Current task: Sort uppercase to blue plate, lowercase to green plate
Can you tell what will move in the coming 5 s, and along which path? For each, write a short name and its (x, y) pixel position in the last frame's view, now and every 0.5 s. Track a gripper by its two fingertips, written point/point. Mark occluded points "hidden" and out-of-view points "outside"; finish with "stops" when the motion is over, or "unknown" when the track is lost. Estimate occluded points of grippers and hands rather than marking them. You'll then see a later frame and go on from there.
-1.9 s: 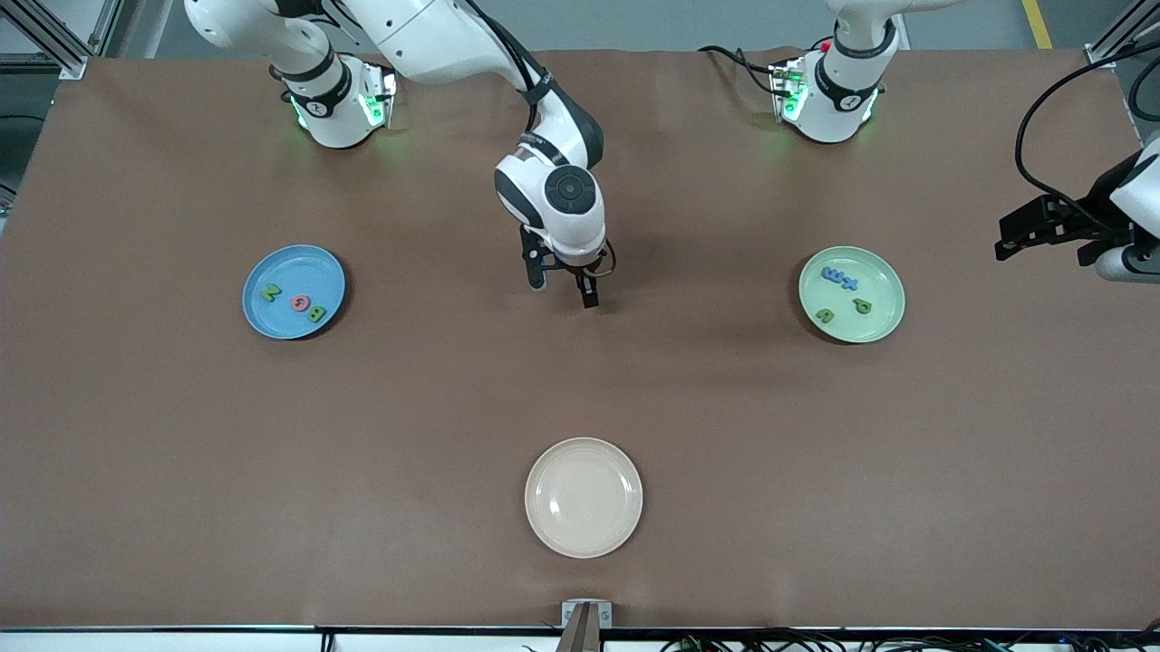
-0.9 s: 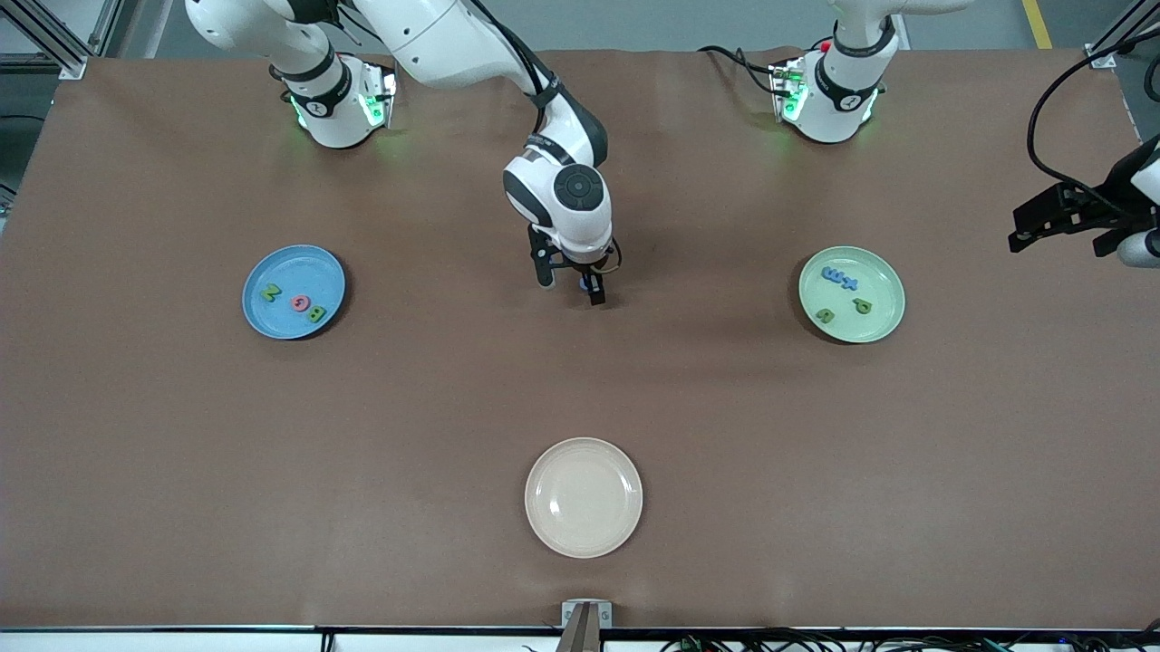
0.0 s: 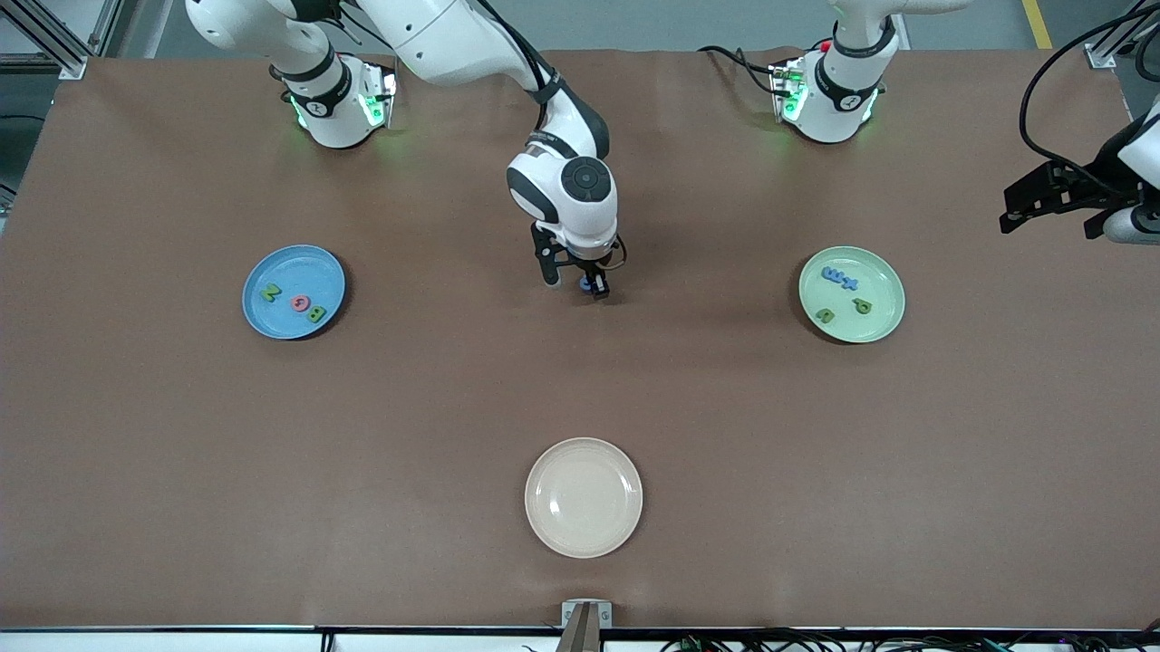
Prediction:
robot's right gripper: (589, 269)/(596, 292) (587, 270)/(595, 293) (587, 270)/(595, 293) (587, 275)/(592, 290) (578, 281)/(584, 295) (506, 292)/(515, 307) (400, 298)/(411, 313) (347, 300)/(360, 313) (315, 290)/(328, 302) (304, 276)/(317, 288) (299, 272)/(316, 287)

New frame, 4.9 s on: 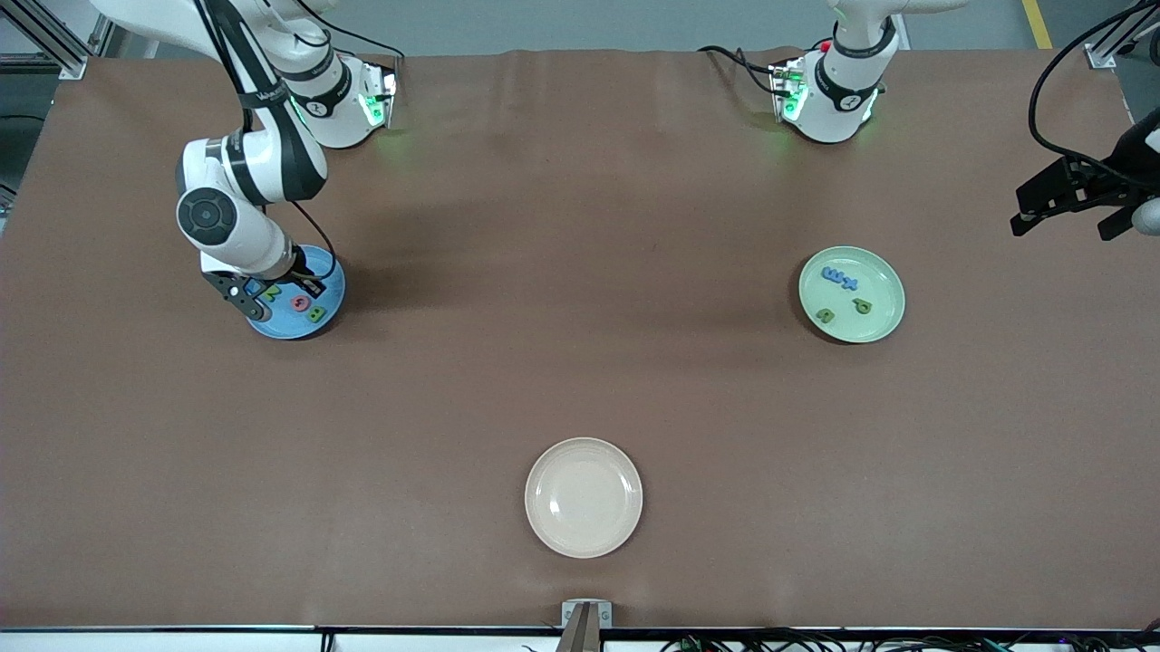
robot's right gripper: (302, 274)/(315, 286) (288, 263)/(321, 293) (285, 263)/(321, 293) (248, 272)/(293, 296) (192, 267)/(254, 279) (132, 265)/(203, 271) (101, 269)/(171, 275) (82, 268)/(153, 276) (88, 269)/(158, 276) (80, 251)/(150, 257) (87, 222)/(156, 227)

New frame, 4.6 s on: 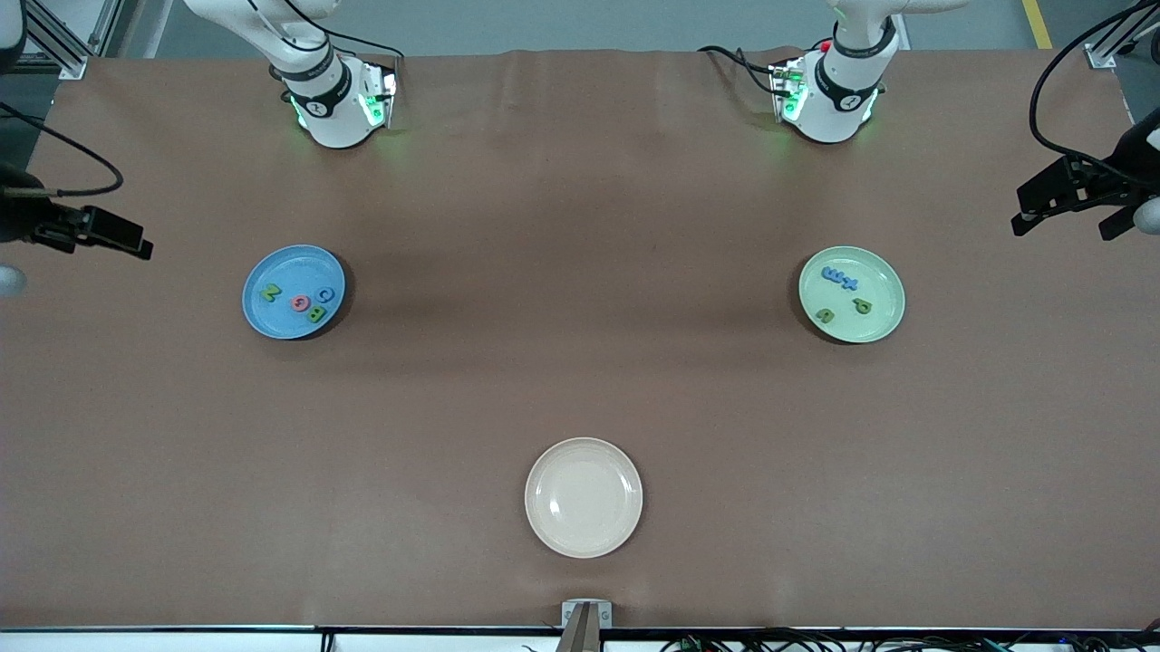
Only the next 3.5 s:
robot's right gripper: (78, 245)/(148, 250) (89, 219)/(158, 224) (83, 203)/(153, 208) (81, 212)/(153, 216) (72, 218)/(146, 217) (61, 218)/(131, 218) (61, 223)/(132, 222) (68, 227)/(143, 224)

